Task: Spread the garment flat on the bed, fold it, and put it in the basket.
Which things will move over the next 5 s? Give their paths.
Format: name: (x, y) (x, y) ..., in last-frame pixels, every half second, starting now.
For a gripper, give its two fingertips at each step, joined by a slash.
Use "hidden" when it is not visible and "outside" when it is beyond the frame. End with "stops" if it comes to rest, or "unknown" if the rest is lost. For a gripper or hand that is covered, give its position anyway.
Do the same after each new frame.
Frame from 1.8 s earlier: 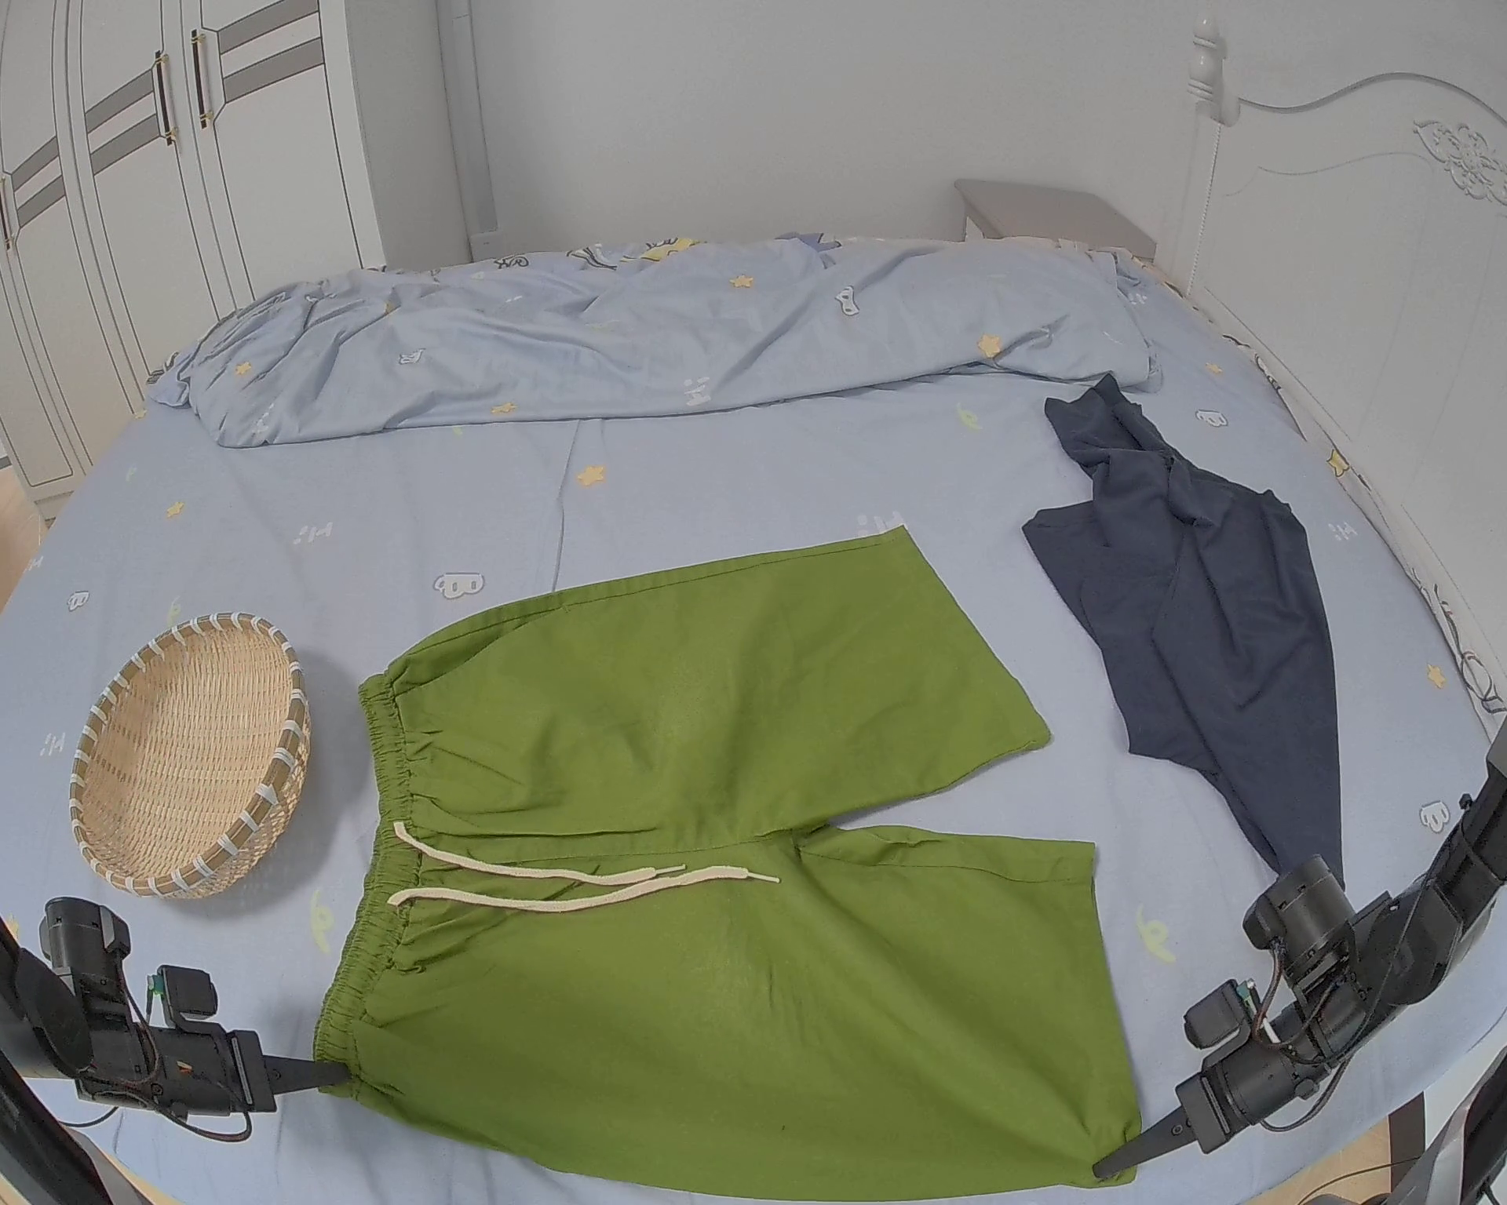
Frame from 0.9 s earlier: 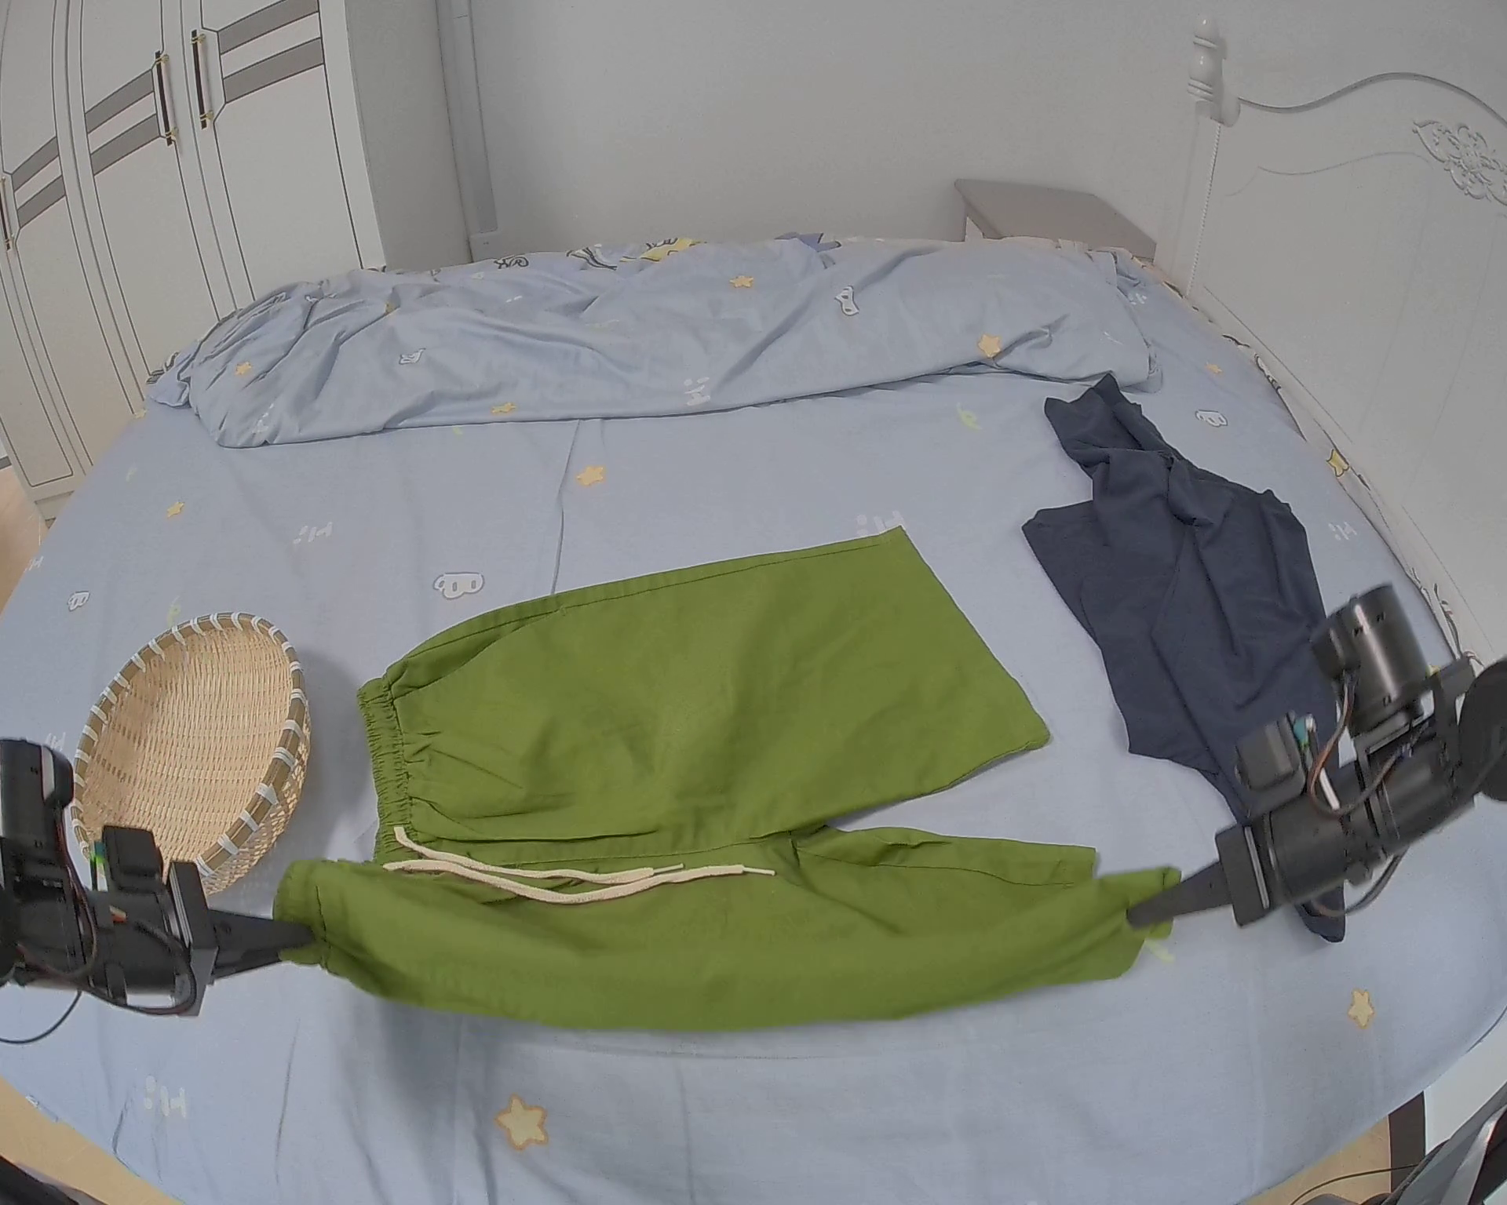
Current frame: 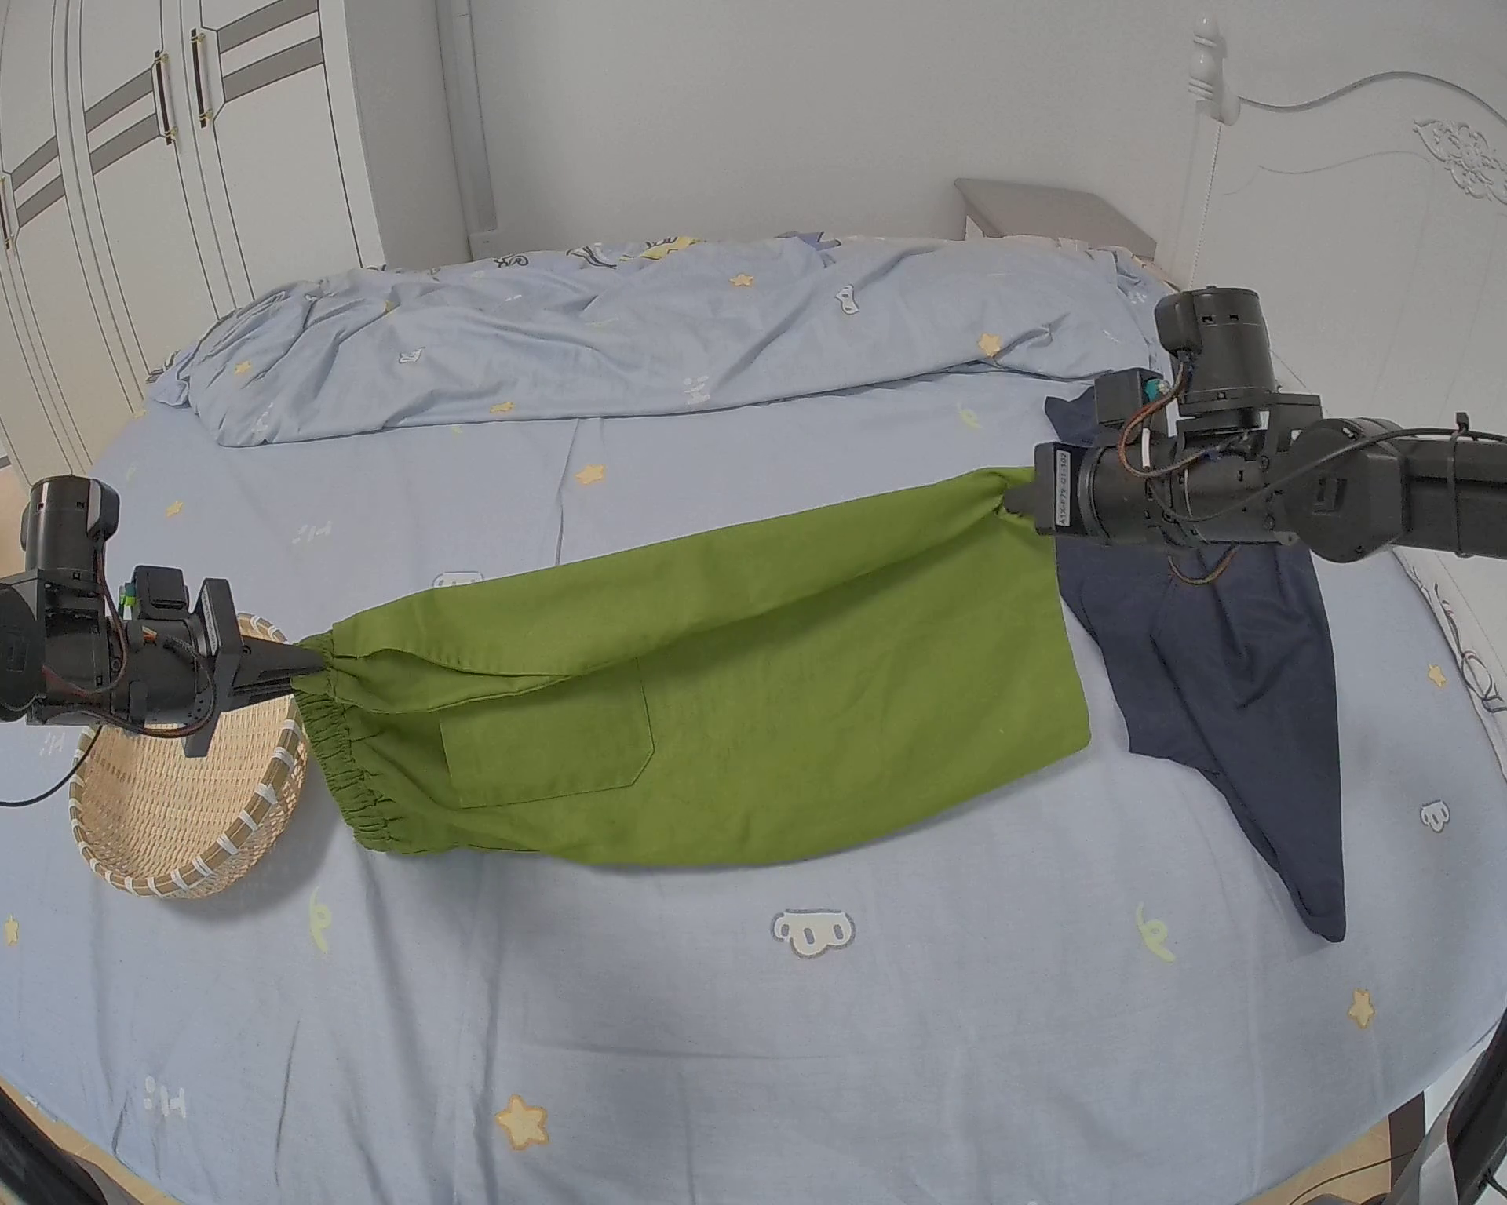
robot's left gripper: (315, 669)/(319, 661) (297, 682)/(302, 674) (321, 673)/(326, 666) (331, 682)/(336, 676) (338, 682)/(343, 676) (356, 678)/(361, 672) (355, 679)/(361, 673) (356, 687)/(374, 670) (377, 693)/(436, 629) (378, 624)/(430, 551) (376, 631)/(431, 554)
robot's right gripper: (1010, 498)/(1018, 499) (988, 492)/(997, 493) (977, 503)/(985, 504) (956, 513)/(964, 513) (952, 523)/(960, 523) (955, 541)/(963, 541) (945, 537)/(953, 537) (910, 545)/(975, 544) (897, 558)/(991, 557) (913, 554)/(1007, 554) (955, 540)/(1050, 555)

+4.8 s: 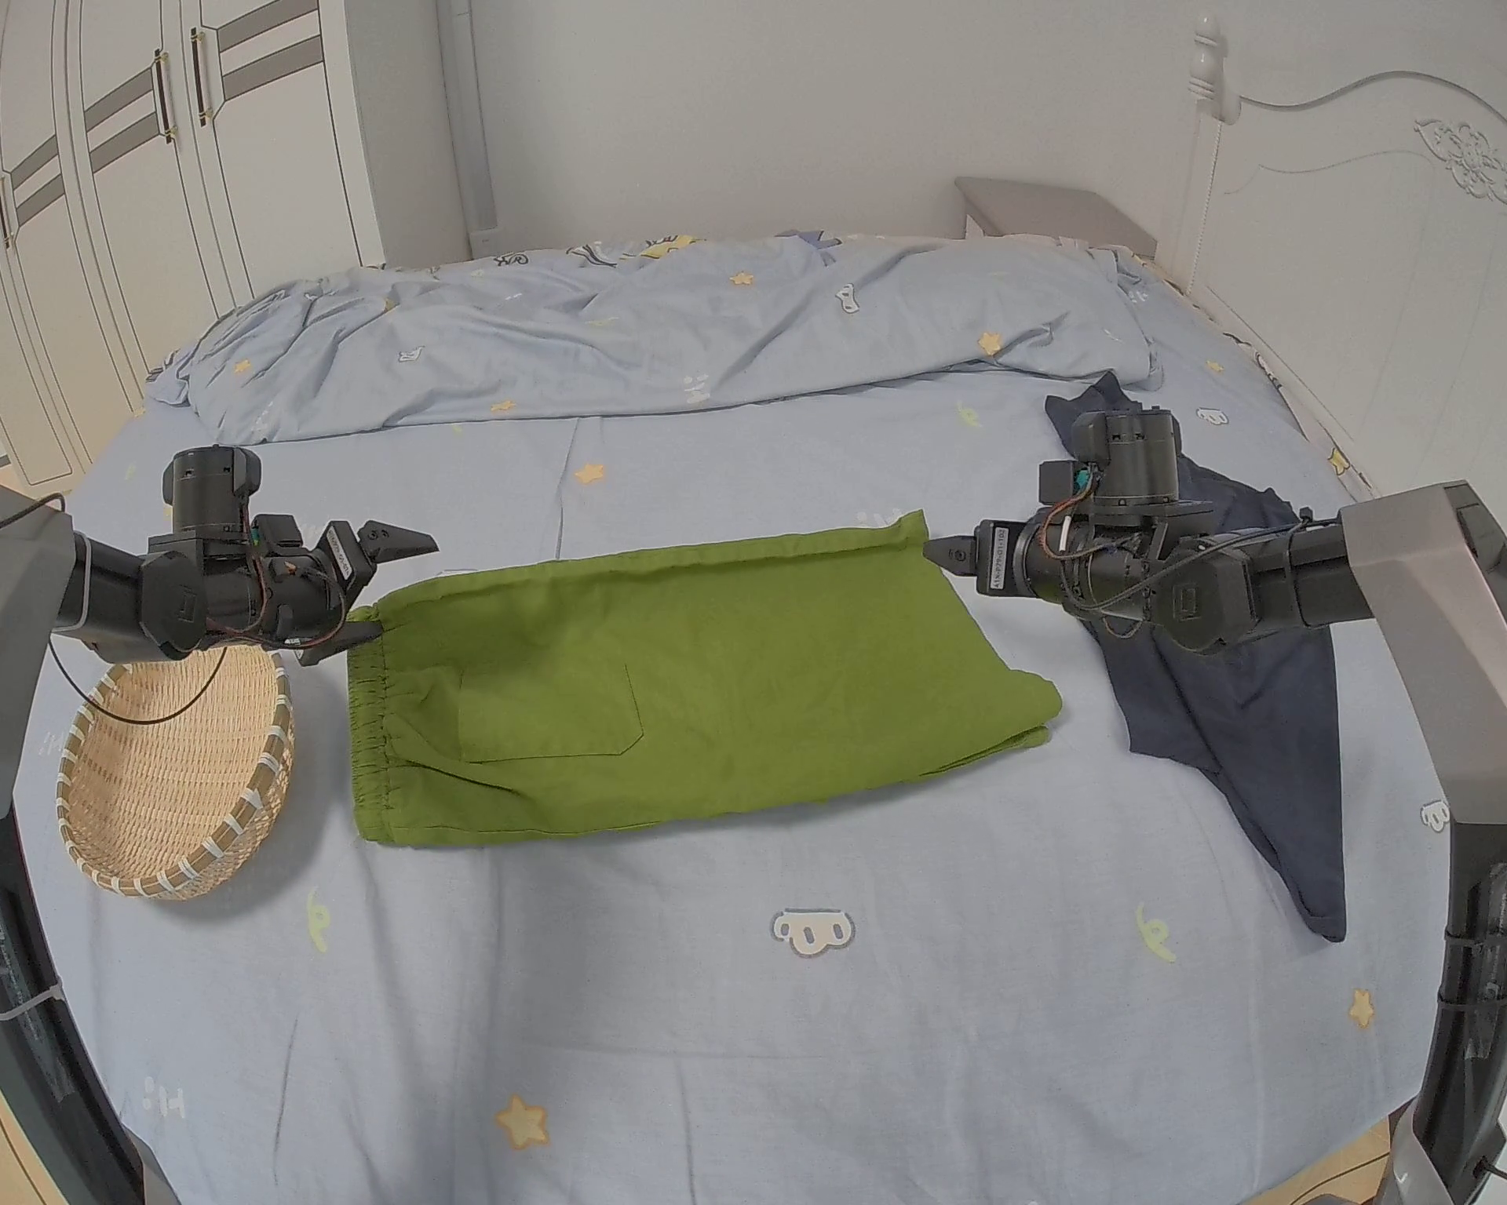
robot's left gripper: (381, 620)/(434, 547) (360, 697)/(420, 624) (359, 757)/(426, 706) (377, 771)/(442, 723) (394, 770)/(453, 726) (410, 739)/(419, 732) (397, 715)/(406, 708) stops
robot's right gripper: (931, 548)/(1026, 553) (1018, 570)/(1107, 594) (1084, 591)/(1167, 622) (1078, 594)/(1162, 624) (1075, 597)/(1159, 626) (1070, 608)/(1154, 636) (1063, 629)/(1139, 660) (1022, 659)/(1080, 694) (981, 698)/(1035, 734) (979, 704)/(1032, 741) (1026, 721)/(1029, 724)

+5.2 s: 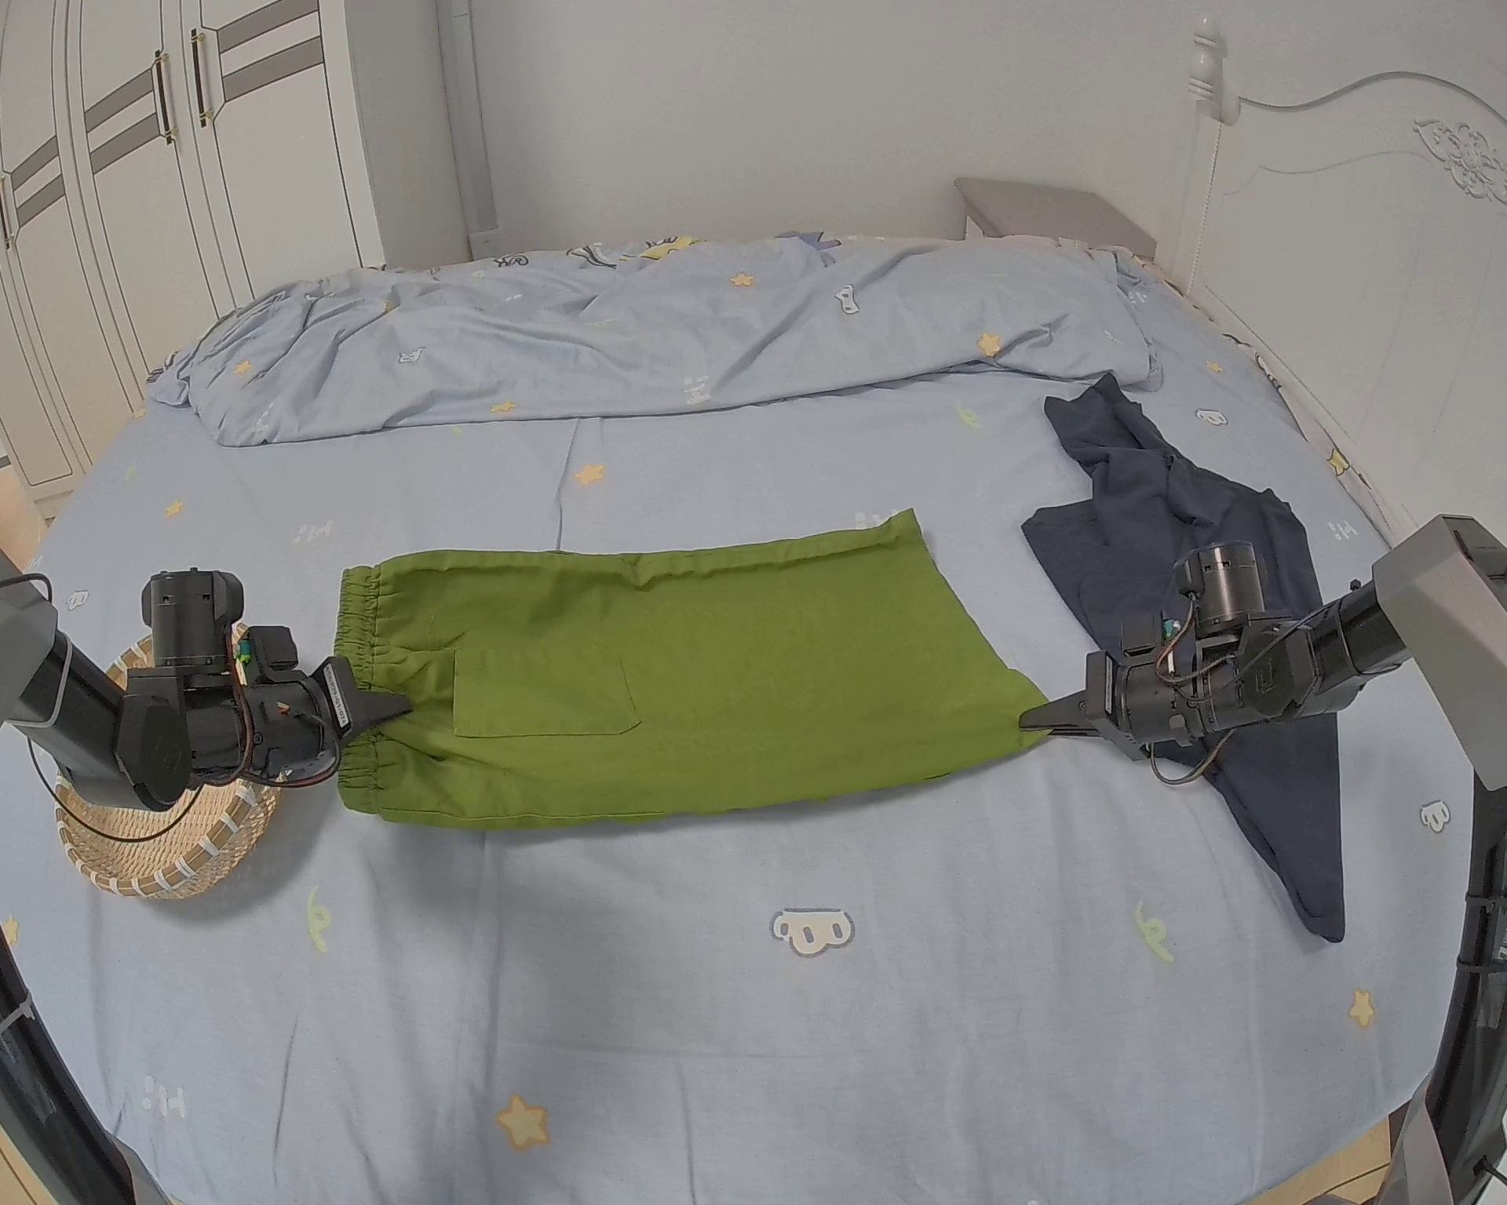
green shorts: (678, 675) (682, 724) (692, 815) (706, 923) (700, 948) (677, 965) (613, 953) (617, 953) (674, 953) (749, 964) (777, 984)
robot's left gripper: (395, 709)/(405, 702) (385, 751)/(395, 744) (375, 854)/(386, 851) (343, 916)/(354, 915) (341, 922)/(352, 921) (322, 950)/(334, 949) (226, 882)/(239, 882) (289, 858)/(306, 857) (486, 868)/(510, 869) (703, 888)/(734, 890) (816, 928)/(846, 929)
robot's right gripper: (1028, 720)/(1032, 723) (1046, 714)/(1050, 716) (1120, 891)/(1125, 892) (1156, 1046)/(1160, 1044) (1143, 1067)/(1168, 1059) (1120, 990)/(1194, 978) (1128, 872)/(1204, 874) stops

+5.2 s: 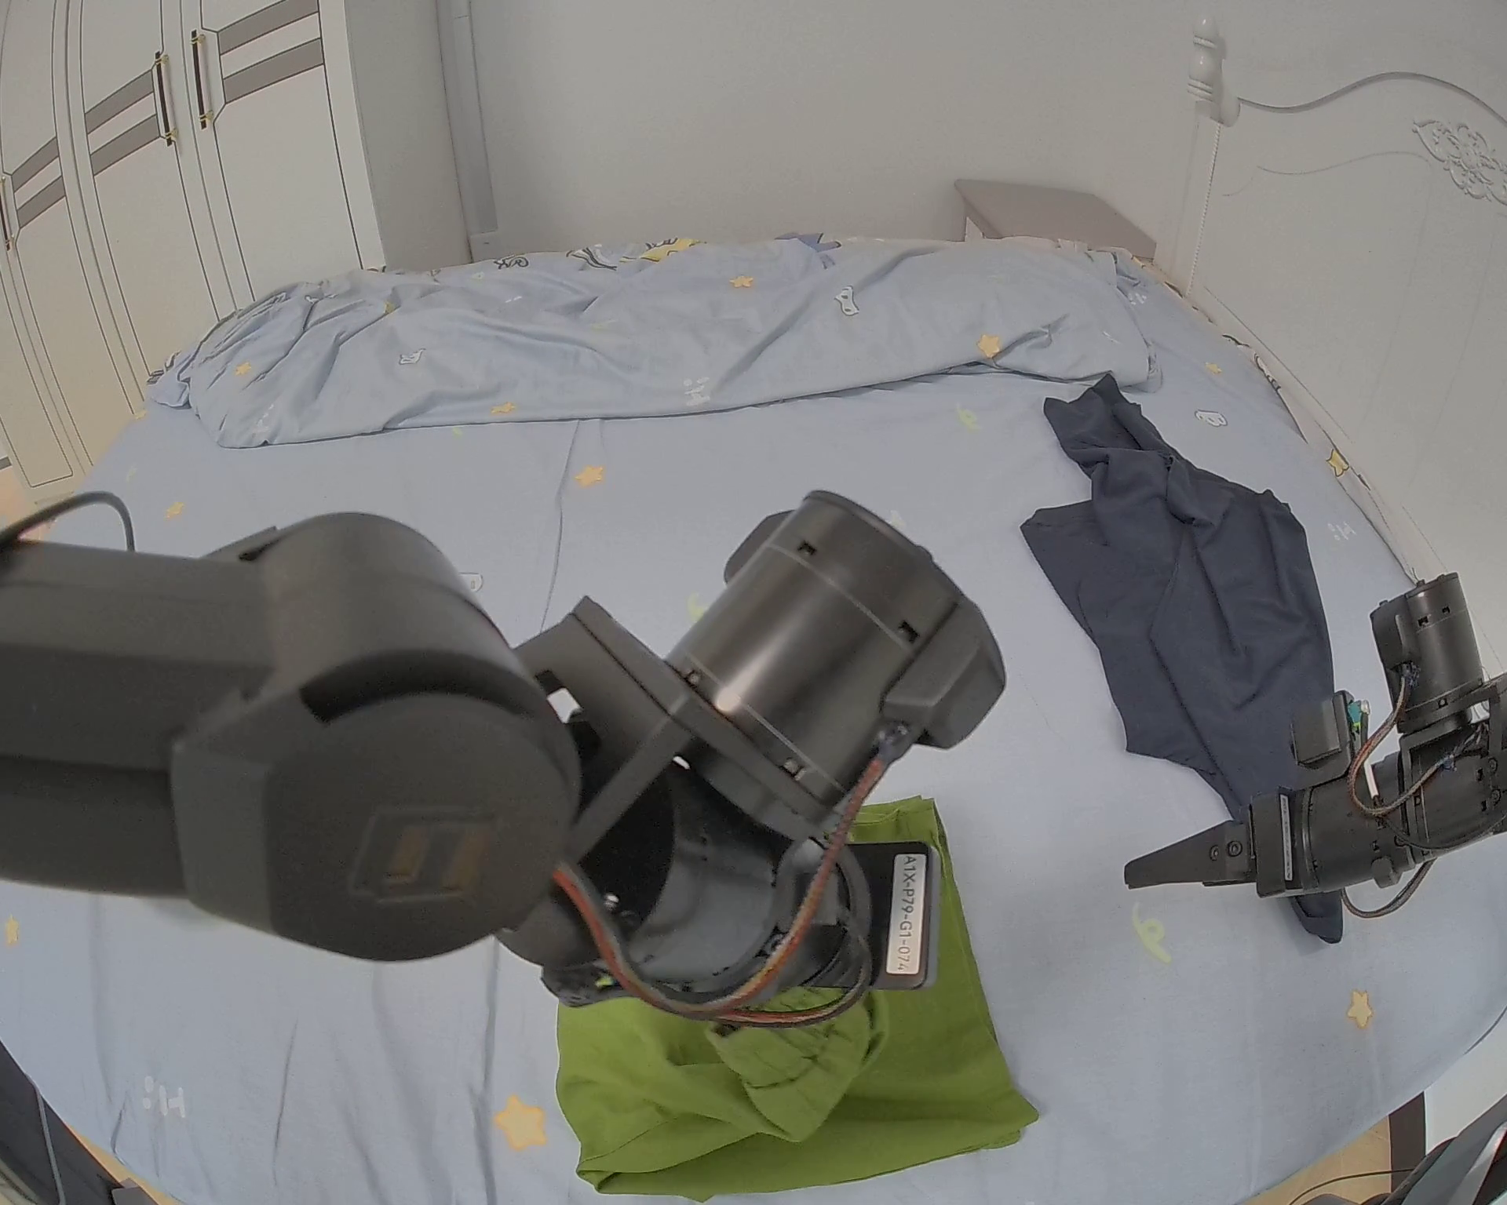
green shorts: (789, 993) (795, 993) (801, 993) (806, 993) (810, 992) (813, 991) (738, 951) (611, 884) (511, 835) (525, 853) (539, 872)
woven basket: hidden hidden hidden (174, 758) (174, 758) (174, 758) (177, 758) (181, 759) (196, 762) (260, 773) (324, 784)
robot's left gripper: (820, 924)/(895, 926) (819, 921)/(1018, 900) (576, 905)/(705, 852) (522, 981)/(609, 966) (636, 1006)/(729, 990) (686, 1010)/(760, 994) (666, 955)/(675, 952) (488, 846)/(495, 842) (465, 801)/(472, 796) (505, 849)/(513, 846) (513, 882)/(521, 884)

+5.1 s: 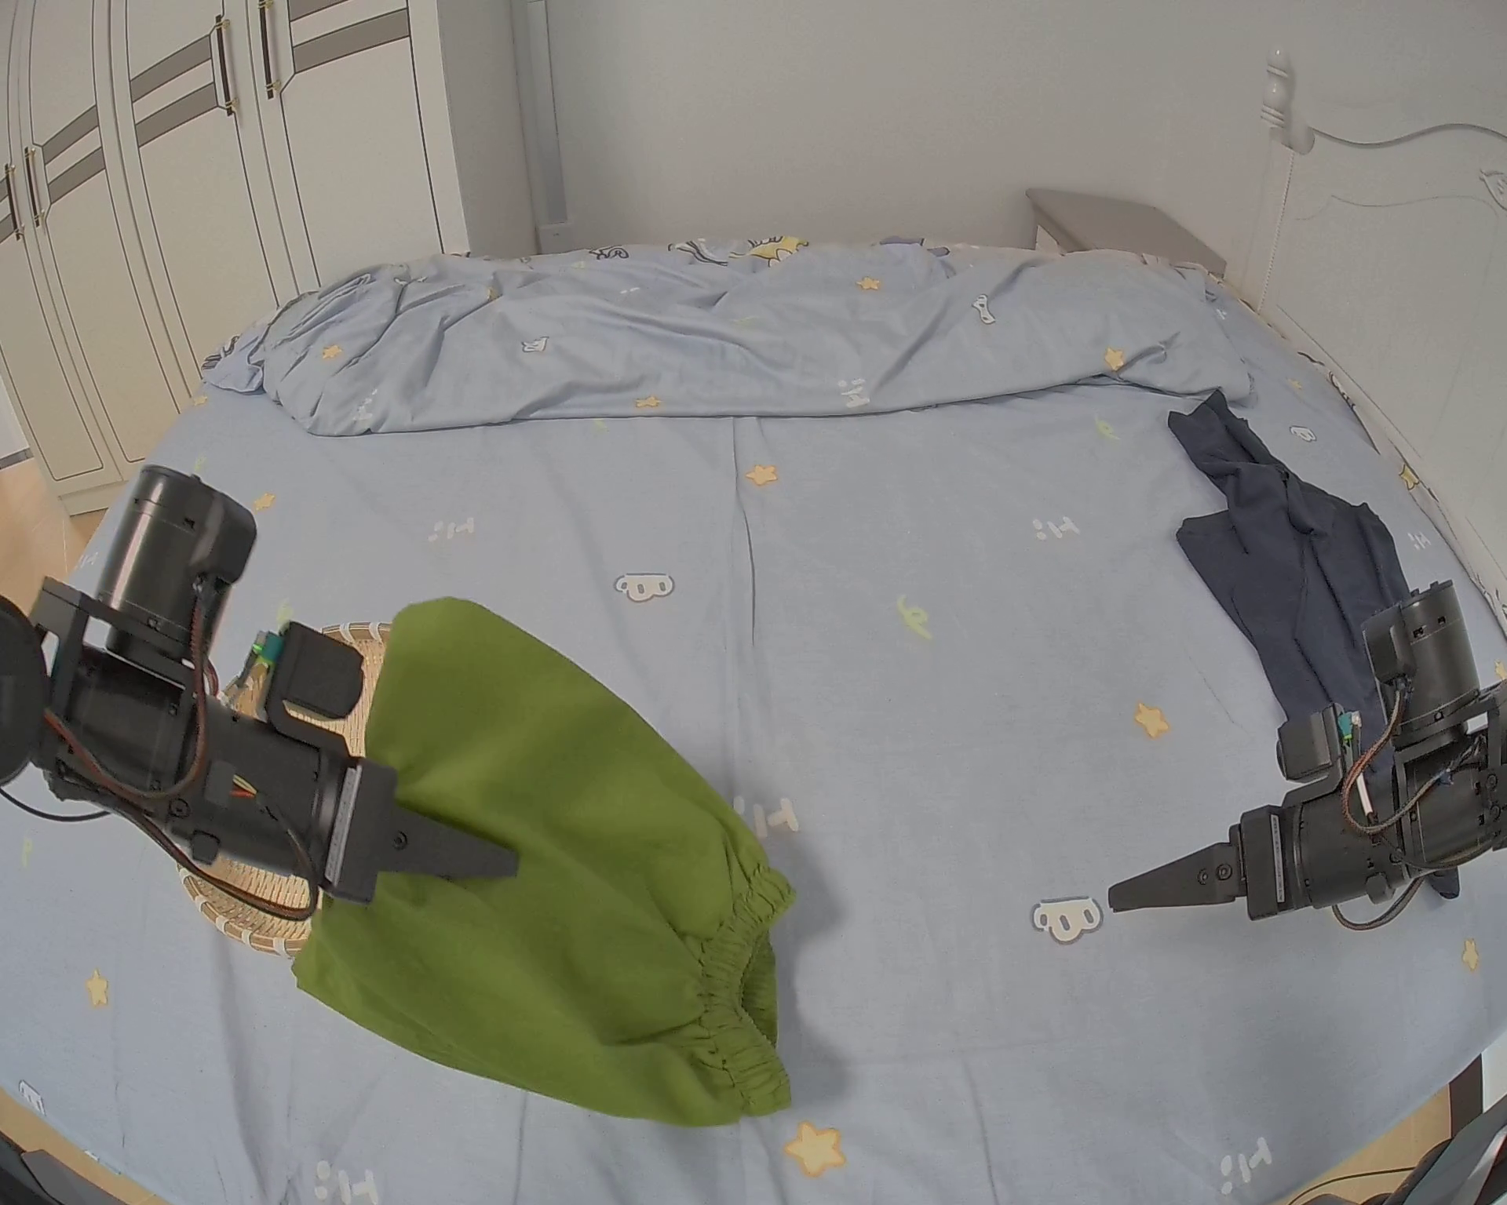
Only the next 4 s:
green shorts: (542, 876) (454, 793) (366, 711) (349, 717) (349, 745) (346, 763) stops
robot's left gripper: (506, 857)/(514, 860) (362, 625)/(369, 627) (269, 585)/(275, 584) (258, 756)/(264, 753) (306, 778)/(313, 775) (247, 776)/(331, 741) (138, 733)/(225, 709) (49, 839)/(137, 905) (130, 1068)/(246, 1167)
robot's right gripper: (1115, 897)/(1192, 890) (1119, 895)/(1194, 886) (1120, 900)/(1194, 888) (1116, 915)/(1189, 895) (1117, 918)/(1190, 896) (1117, 917)/(1191, 895) (1173, 916)/(1252, 874) (1367, 948)/(1427, 857) (1438, 1016)/(1500, 919)

